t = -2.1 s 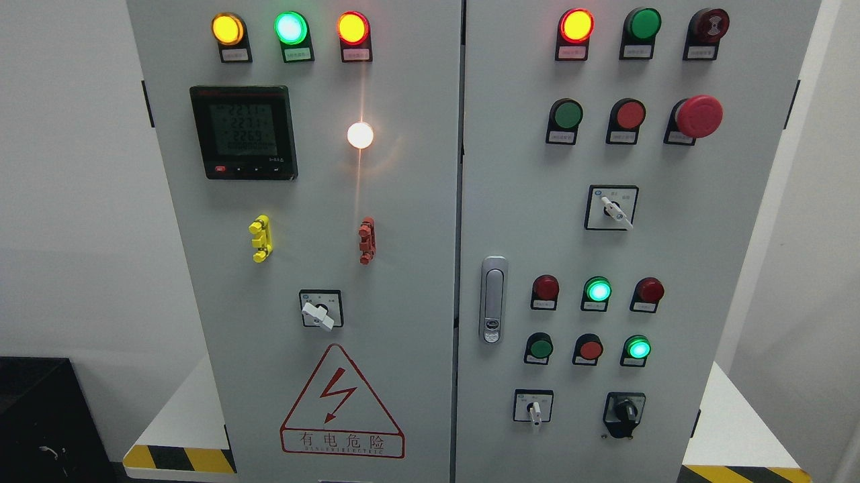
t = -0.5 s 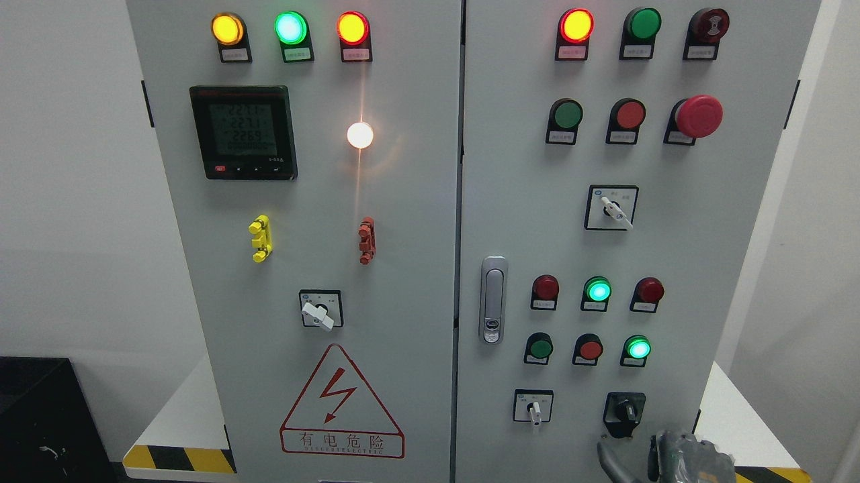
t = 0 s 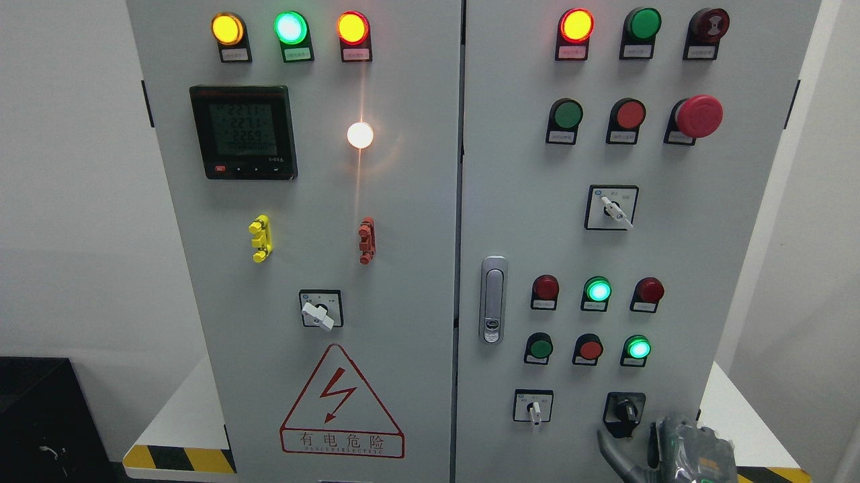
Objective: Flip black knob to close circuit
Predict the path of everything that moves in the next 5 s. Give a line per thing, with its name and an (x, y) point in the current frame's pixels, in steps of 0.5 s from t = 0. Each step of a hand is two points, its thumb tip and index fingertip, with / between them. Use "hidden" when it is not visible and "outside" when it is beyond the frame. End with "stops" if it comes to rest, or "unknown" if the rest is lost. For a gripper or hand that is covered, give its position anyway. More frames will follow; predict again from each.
robot hand: (601, 432)/(656, 427) (607, 429)/(663, 424) (613, 428)/(671, 424) (619, 430)/(677, 426) (625, 433)/(682, 426) (627, 430)/(682, 423) (626, 429)/(681, 421) (622, 427)/(679, 420) (615, 427)/(670, 421) (619, 441)/(666, 436) (629, 464)/(669, 457)

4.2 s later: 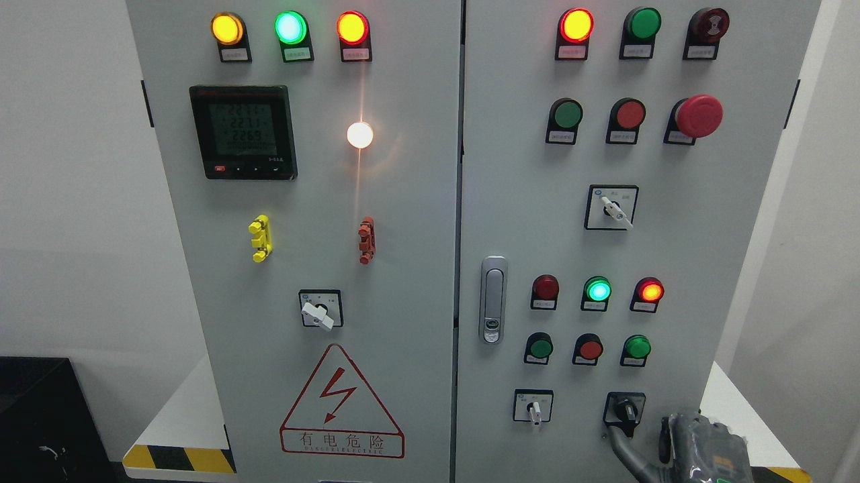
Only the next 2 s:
robot hand: (613, 428)/(665, 423) (623, 450)/(667, 444) (633, 473)/(670, 466) (634, 468)/(675, 480) (634, 470)/(677, 481)

